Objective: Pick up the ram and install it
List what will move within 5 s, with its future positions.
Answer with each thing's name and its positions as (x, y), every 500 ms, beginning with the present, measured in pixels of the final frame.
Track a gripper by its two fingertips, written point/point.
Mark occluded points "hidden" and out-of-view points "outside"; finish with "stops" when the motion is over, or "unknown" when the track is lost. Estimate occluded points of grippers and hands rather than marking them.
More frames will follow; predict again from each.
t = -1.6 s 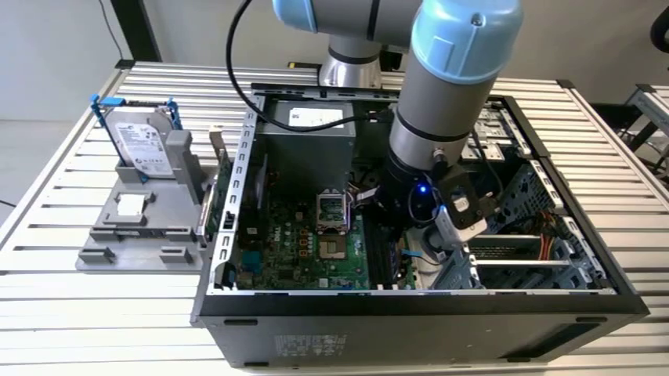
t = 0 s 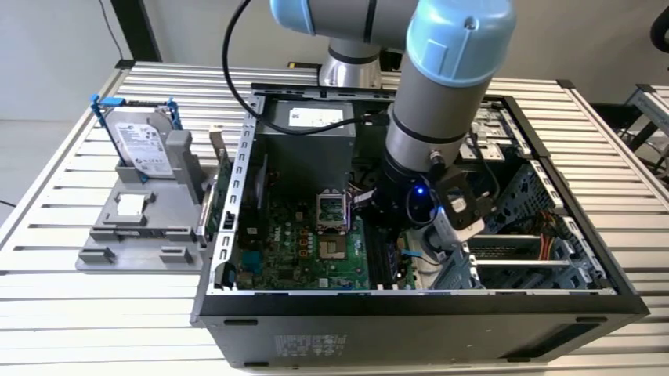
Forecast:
gripper: (390, 239)/(390, 239) (390, 239)/(390, 239) (389, 240)/(389, 240) (389, 240)/(389, 240) (389, 240)/(389, 240) (419, 235)/(362, 235) (423, 227)/(364, 227) (426, 221)/(366, 220) (394, 226)/(394, 226) stops

